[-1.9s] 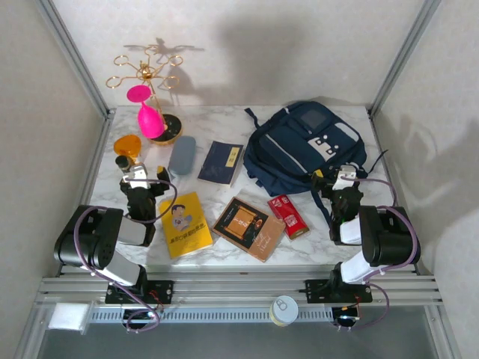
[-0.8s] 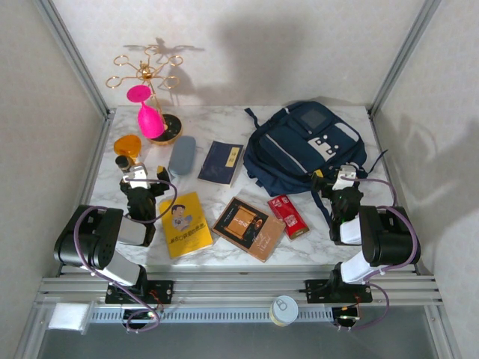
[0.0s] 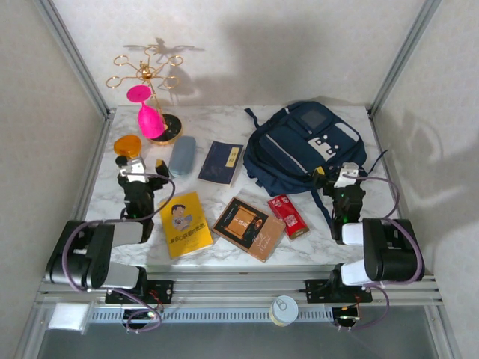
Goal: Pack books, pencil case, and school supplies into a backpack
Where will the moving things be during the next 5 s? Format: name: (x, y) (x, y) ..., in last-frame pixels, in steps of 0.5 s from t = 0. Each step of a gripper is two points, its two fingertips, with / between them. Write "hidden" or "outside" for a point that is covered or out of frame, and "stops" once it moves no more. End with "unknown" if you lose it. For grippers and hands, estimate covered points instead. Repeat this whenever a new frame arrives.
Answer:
navy blue backpack: (303, 147) (303, 147) (303, 147) (303, 147) (303, 147) (305, 146) (299, 143) (275, 145) (256, 151) stops
left gripper: (123, 162)/(159, 160) (116, 153)/(145, 147) (150, 159)/(173, 148) (227, 152)/(231, 161) (262, 148)/(261, 161) (263, 148)/(264, 155) (254, 147)/(256, 150) (232, 149)/(234, 153) (225, 164)/(229, 169) (251, 176)/(260, 184) (269, 186)/(275, 197)
right gripper: (319, 168)/(355, 165) (328, 152)/(352, 159) (311, 174)/(329, 188) (305, 174)/(319, 196) (305, 174)/(315, 194) (309, 174)/(314, 185) (306, 172)/(309, 178) (287, 173)/(294, 181) (275, 174)/(287, 187) (293, 168)/(303, 183) (297, 166)/(303, 178)

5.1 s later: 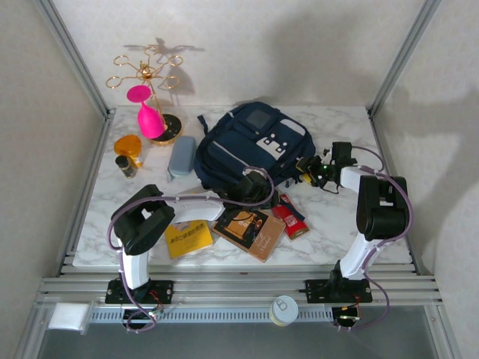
navy blue backpack: (254, 148) (254, 147) (266, 147) (277, 147) (284, 147) (284, 147) (284, 147) (284, 145) (284, 143) stops
left gripper: (272, 188)/(277, 199) (271, 187)/(275, 196) (267, 182)/(271, 191) (263, 177)/(267, 187) (275, 187)/(281, 197) (289, 184)/(293, 188) (287, 182)/(290, 186) (279, 182)/(282, 186) (275, 178)/(278, 183) (282, 177)/(285, 183) (284, 172)/(287, 178)
right gripper: (297, 165)/(302, 177) (292, 162)/(300, 177) (294, 165)/(300, 178) (295, 169)/(300, 179) (297, 171)/(300, 180) (297, 171)/(300, 180) (297, 171)/(300, 180) (298, 169)/(301, 178) (301, 163)/(304, 172) (302, 159)/(306, 167) (302, 158)/(306, 166)

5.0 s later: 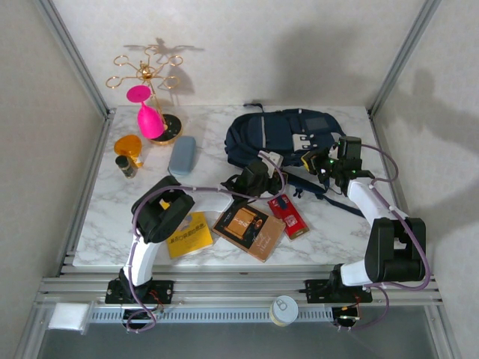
navy blue backpack: (284, 141) (284, 141) (280, 139) (274, 142) (272, 143) (272, 144) (274, 144) (275, 145) (275, 144) (275, 144) (272, 141)
left gripper: (284, 172)/(287, 178) (281, 170)/(284, 175) (263, 177)/(266, 181) (266, 179)/(268, 182) (267, 181)/(269, 184) (268, 182)/(269, 185) (268, 182)/(269, 185) (272, 181)/(274, 184) (270, 179)/(272, 182) (266, 177)/(268, 179) (255, 178)/(257, 181)
right gripper: (302, 158)/(306, 166) (303, 157)/(307, 165) (304, 150)/(308, 156) (303, 145)/(310, 157) (286, 164)/(297, 185) (279, 170)/(287, 185) (281, 168)/(285, 177) (282, 168)/(286, 176) (284, 165)/(287, 173) (285, 162)/(289, 170) (283, 151)/(287, 158)

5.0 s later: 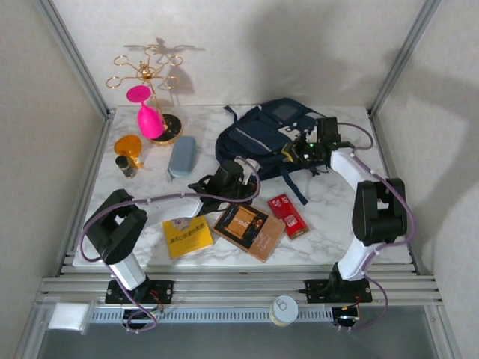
left gripper: (255, 178)/(257, 181) (254, 176)/(255, 180) (244, 167)/(249, 179) (251, 173)/(255, 185) (264, 176)/(267, 187) (269, 176)/(271, 182) (258, 182)/(260, 188) (256, 182)/(257, 188) (261, 175)/(263, 183) (257, 179)/(260, 186) (254, 179)/(257, 187)
right gripper: (283, 151)/(287, 158) (284, 153)/(293, 165) (269, 167)/(283, 186) (269, 167)/(279, 183) (270, 167)/(280, 183) (273, 167)/(281, 184) (270, 170)/(276, 181) (269, 169)/(274, 179) stops

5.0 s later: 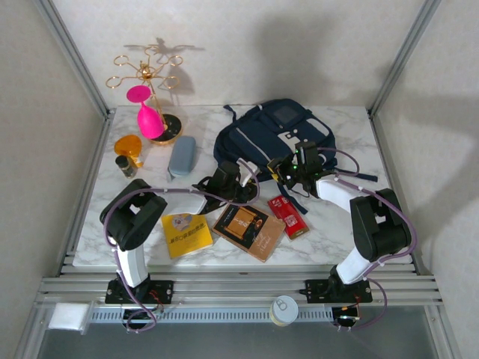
left gripper: (254, 179)/(257, 187) (254, 178)/(258, 184) (255, 174)/(257, 180) (247, 173)/(250, 179) (246, 173)/(250, 181) (260, 164)/(263, 170) (261, 167)/(264, 175) (262, 164)/(265, 172) (262, 163)/(264, 169) (263, 168)/(265, 173) (283, 184)/(285, 188)
right gripper: (268, 167)/(273, 177) (267, 166)/(272, 176) (268, 165)/(274, 174) (275, 163)/(280, 171) (279, 162)/(283, 168) (278, 160)/(282, 167) (278, 159)/(282, 166) (279, 159)/(283, 166) (279, 158)/(283, 165) (279, 159)/(284, 166) (287, 167)/(298, 180)

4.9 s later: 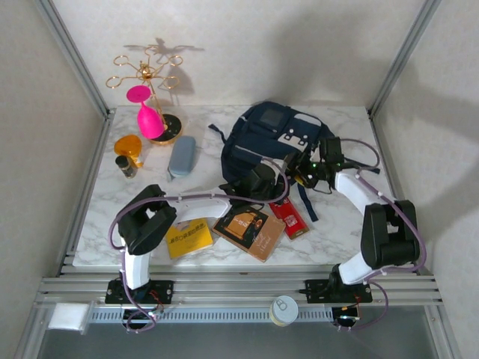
navy blue backpack: (274, 148) (277, 149) (280, 151) (283, 151) (277, 150) (269, 148) (263, 146) (259, 146) stops
left gripper: (284, 184)/(286, 188) (276, 184)/(278, 188) (269, 185)/(271, 188) (268, 185)/(271, 188) (260, 184)/(263, 188) (244, 178)/(246, 182) (229, 168)/(230, 172) (222, 174)/(224, 181) (229, 204)/(234, 217) (235, 221)/(240, 233) (230, 207)/(235, 219)
right gripper: (286, 167)/(296, 179) (291, 166)/(305, 182) (296, 166)/(313, 185) (287, 172)/(301, 193) (279, 175)/(286, 187) (280, 171)/(284, 177) (282, 167)/(286, 172) (278, 172)/(283, 178) (262, 193)/(272, 201) (254, 206)/(259, 216) (249, 212)/(253, 223)

